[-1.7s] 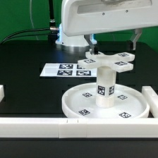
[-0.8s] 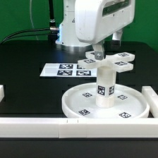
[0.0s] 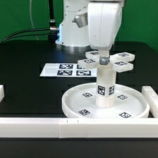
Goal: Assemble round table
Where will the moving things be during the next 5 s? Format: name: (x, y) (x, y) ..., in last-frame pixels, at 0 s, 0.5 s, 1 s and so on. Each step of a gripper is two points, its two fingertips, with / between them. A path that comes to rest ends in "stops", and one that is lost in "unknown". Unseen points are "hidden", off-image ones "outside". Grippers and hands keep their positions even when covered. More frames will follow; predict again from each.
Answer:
white cross-shaped table base: (106, 64) (106, 64) (104, 63) (103, 63) (102, 63) (102, 63) (103, 64) (104, 64) (106, 65) stops
white cylindrical table leg: (106, 86) (106, 86) (104, 86) (102, 86) (100, 86) (100, 86) (102, 86) (103, 86) (105, 86) (106, 87) (106, 87)
white round tabletop: (106, 104) (106, 104) (104, 104) (102, 104) (100, 104) (100, 104) (102, 103) (102, 103) (104, 103) stops
gripper: (105, 63)/(109, 53) (106, 66)/(109, 55) (103, 65)/(105, 58) (99, 65)/(108, 58) (94, 63)/(111, 59) (93, 62)/(113, 61) (94, 61)/(112, 63) (98, 60)/(112, 64) (103, 61)/(109, 65) (110, 61)/(106, 65) (112, 60)/(104, 66)

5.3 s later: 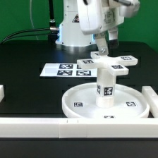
gripper: (113, 49)/(106, 54) (113, 47)/(115, 53) (110, 47)/(126, 50) (103, 47)/(132, 49) (102, 49)/(134, 47) (101, 52)/(128, 47) (102, 55)/(121, 48) (103, 56)/(114, 48) (102, 63)/(113, 55) (100, 66)/(112, 57) (101, 67)/(111, 59)

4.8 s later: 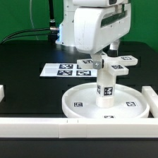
white cross-shaped table base: (107, 65) (104, 65) (104, 66) (104, 66) (105, 66) (105, 66) (107, 67) stops
white cylindrical table leg: (106, 87) (103, 87) (102, 87) (102, 86) (104, 87) (104, 87) stops
white round tabletop: (106, 104) (103, 104) (102, 104) (102, 104) (104, 104) (104, 104) stops
gripper: (100, 67)/(112, 58) (100, 66)/(108, 60) (98, 66)/(110, 60) (94, 64)/(114, 62) (95, 63)/(115, 64) (97, 63)/(115, 65) (103, 62)/(112, 66) (106, 62)/(108, 67) (107, 61)/(107, 66) (106, 47)/(110, 54) (106, 49)/(124, 54)

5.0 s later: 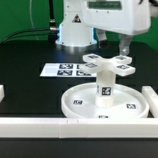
gripper: (106, 49)/(124, 54) (102, 50)/(130, 52) (98, 53)/(129, 51) (97, 55)/(125, 50) (104, 56)/(123, 50) (106, 57)/(116, 51) (109, 59)/(108, 52) (109, 62)/(107, 54) (109, 66)/(108, 57) (108, 68)/(108, 59) (105, 68)/(105, 62)

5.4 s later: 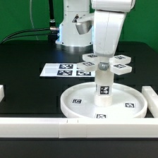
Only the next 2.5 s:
gripper: (104, 68)/(106, 62) (98, 66)/(112, 63) (96, 65)/(115, 64) (98, 64)/(118, 66) (99, 63)/(117, 67) (103, 63)/(112, 68)

